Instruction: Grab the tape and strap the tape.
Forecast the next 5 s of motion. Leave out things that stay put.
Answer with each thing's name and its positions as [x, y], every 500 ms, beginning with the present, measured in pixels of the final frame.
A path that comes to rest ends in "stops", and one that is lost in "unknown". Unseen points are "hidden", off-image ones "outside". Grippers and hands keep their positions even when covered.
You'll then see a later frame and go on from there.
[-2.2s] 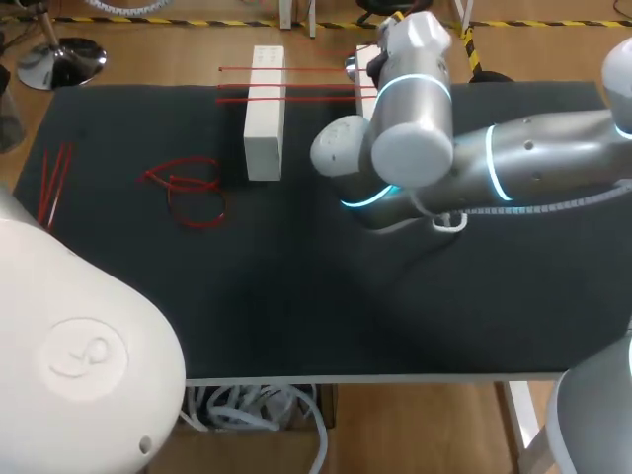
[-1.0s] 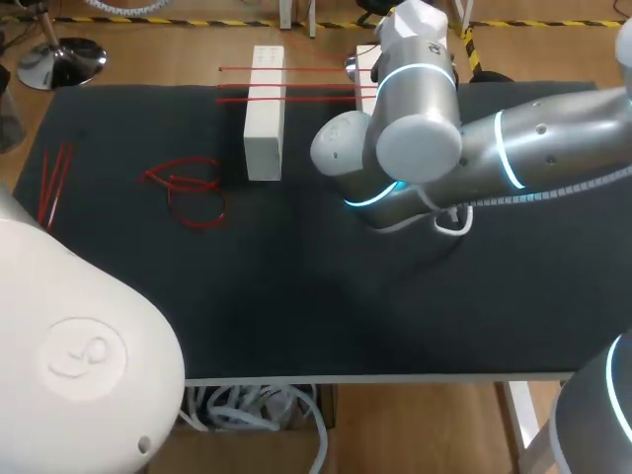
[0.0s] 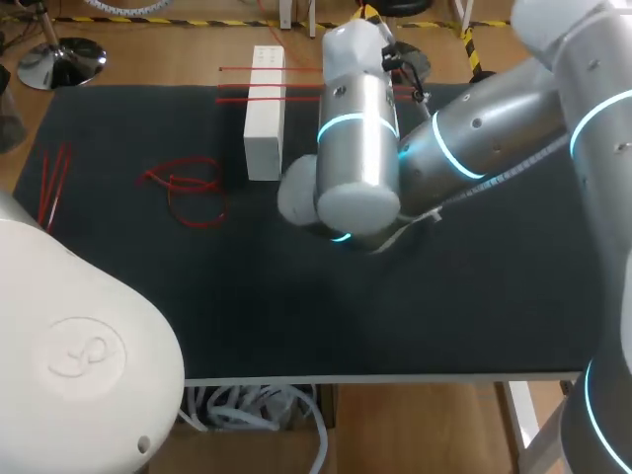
red zip tie: [308, 43] [307, 43] [307, 42] [306, 41] [303, 38] [299, 34] [295, 30] [291, 26] [291, 25] [289, 23] [288, 19]
robot's right gripper: [367, 12] [354, 2] [350, 2] outside outside outside outside outside outside outside outside

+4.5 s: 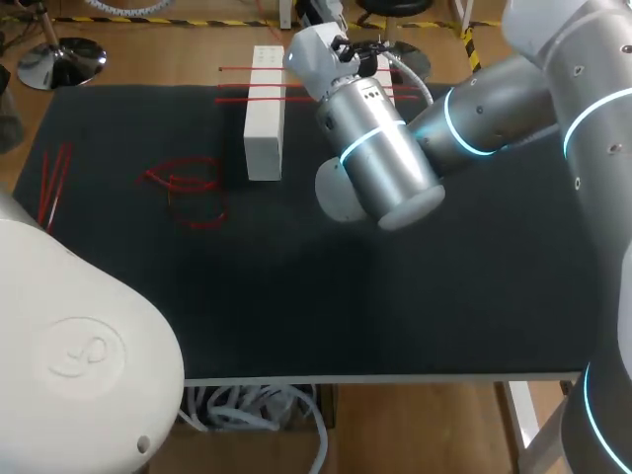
red zip tie: [289, 23] [288, 19] [287, 16] [284, 13] [280, 10] stops

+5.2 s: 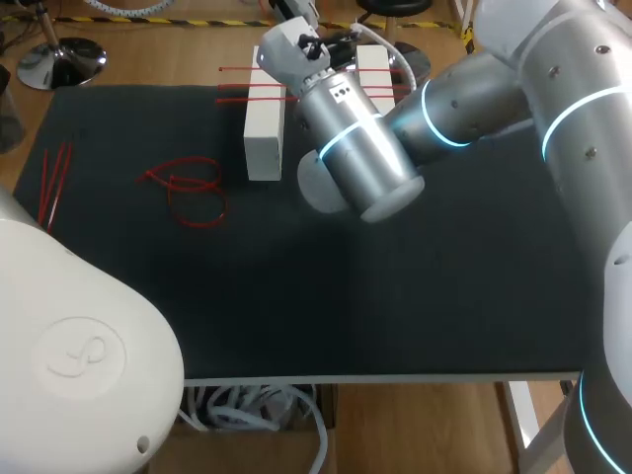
red zip tie: [278, 8] [278, 8] [278, 12] [279, 15] [287, 20] [292, 24] [295, 26] [297, 28] [293, 37] [261, 72] [229, 107]
robot's left gripper: outside outside outside outside outside outside outside outside outside [166, 23] [171, 68]

